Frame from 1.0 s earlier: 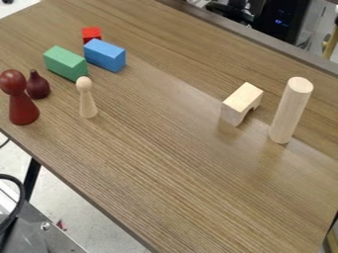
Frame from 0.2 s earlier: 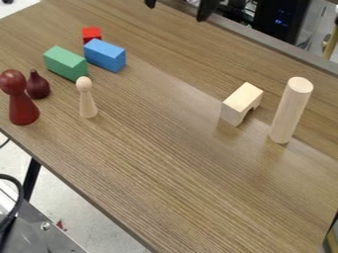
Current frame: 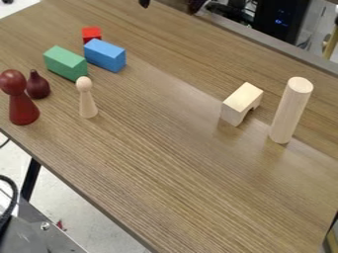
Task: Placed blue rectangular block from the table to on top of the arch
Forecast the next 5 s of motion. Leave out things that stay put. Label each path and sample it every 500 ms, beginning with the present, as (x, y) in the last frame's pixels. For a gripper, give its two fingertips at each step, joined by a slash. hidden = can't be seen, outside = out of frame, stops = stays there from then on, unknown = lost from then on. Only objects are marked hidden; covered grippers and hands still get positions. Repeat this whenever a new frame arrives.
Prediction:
blue rectangular block: (105, 55) (105, 55) (105, 55) (105, 55) (105, 55) (106, 54) (118, 24) (170, 11) (210, 20) (242, 40) (250, 64)
black robot gripper: (145, 7)/(192, 13) (124, 15)/(160, 8) (104, 46)/(133, 30) (98, 60)/(125, 42) (103, 64)/(127, 45) (107, 64)/(128, 50) (113, 33)/(135, 24) (157, 19)/(185, 15) (193, 26)/(223, 25) (222, 42)/(250, 46) (229, 64)/(254, 75)

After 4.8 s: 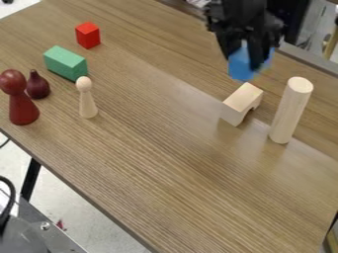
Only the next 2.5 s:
blue rectangular block: (251, 60) (249, 70) (248, 77) (248, 82) (246, 86) (243, 89)
black robot gripper: (229, 60)/(255, 70) (228, 68)/(252, 81) (228, 76)/(252, 89) (231, 81)/(255, 94) (229, 86)/(254, 98) (227, 89)/(252, 102)

